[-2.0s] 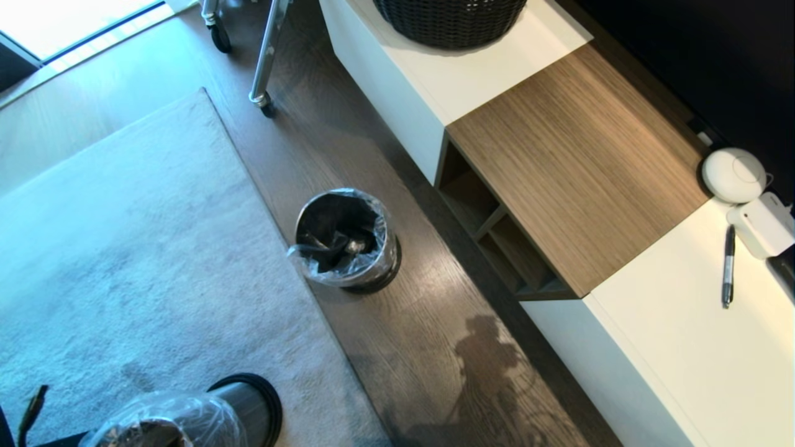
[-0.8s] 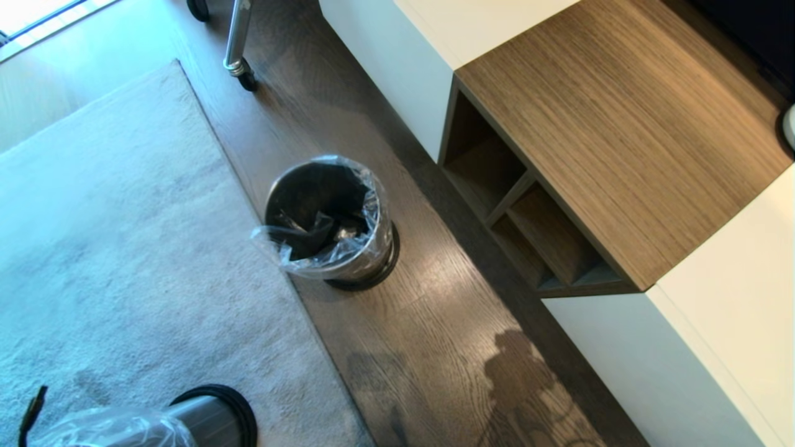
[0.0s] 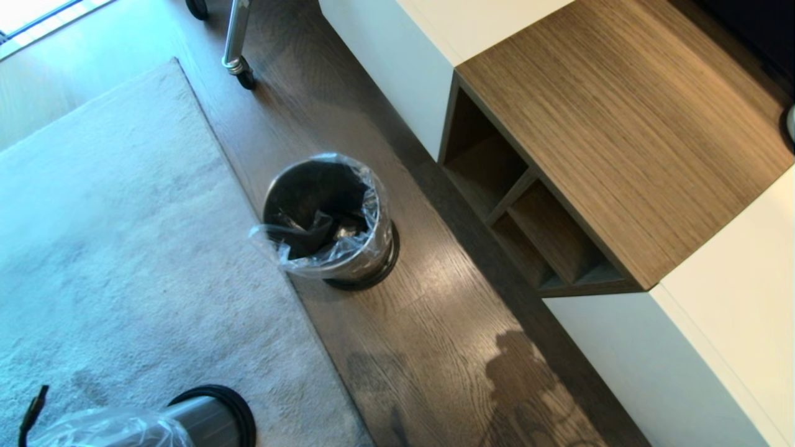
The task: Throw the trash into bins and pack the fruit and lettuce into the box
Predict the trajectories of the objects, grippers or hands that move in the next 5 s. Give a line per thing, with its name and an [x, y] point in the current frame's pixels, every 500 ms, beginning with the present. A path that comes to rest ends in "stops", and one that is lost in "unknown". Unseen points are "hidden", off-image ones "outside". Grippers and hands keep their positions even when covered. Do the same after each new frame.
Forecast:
black USB cable: [31, 416] [32, 416] [38, 417] [59, 413] [159, 322] [270, 241] [320, 172] [323, 165] [325, 173] [327, 180] [333, 197]
robot's left gripper: outside outside outside outside [71, 360] [228, 256] [281, 171] [282, 167] [287, 184] [286, 187] [282, 191]

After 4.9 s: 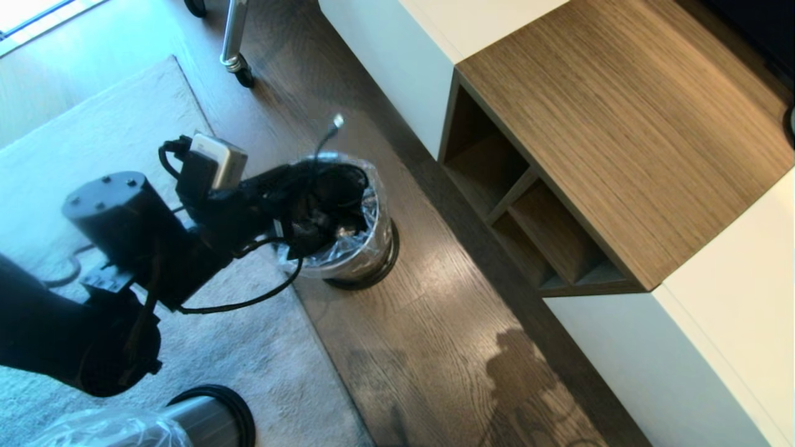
black USB cable: [332, 185] [338, 226] stops
robot's left gripper: [285, 189] [272, 190] [241, 190] [184, 223] [131, 259] [91, 312] outside outside outside outside outside

